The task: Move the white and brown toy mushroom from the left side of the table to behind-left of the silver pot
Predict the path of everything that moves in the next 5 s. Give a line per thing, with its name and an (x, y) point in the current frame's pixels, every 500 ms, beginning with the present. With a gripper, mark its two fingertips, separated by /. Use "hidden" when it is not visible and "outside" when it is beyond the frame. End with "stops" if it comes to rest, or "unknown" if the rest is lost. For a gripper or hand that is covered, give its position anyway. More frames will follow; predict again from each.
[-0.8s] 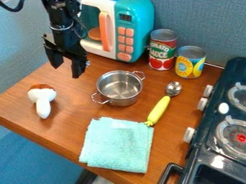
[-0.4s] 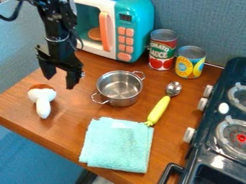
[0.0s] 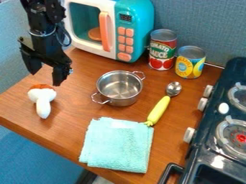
white and brown toy mushroom: (42, 99) (42, 99) (42, 99) (42, 99) (38, 98) (45, 69) (72, 58) (76, 60) (81, 62) stops
black robot gripper: (33, 74)/(56, 86) (26, 88)/(52, 95) (27, 99)/(54, 101) (27, 114)/(54, 113) (30, 113)/(45, 113) (40, 81)/(53, 82) (66, 69)/(78, 70) (68, 72)/(83, 73) (70, 75)/(88, 76) (65, 70)/(86, 74) (59, 63)/(81, 70)

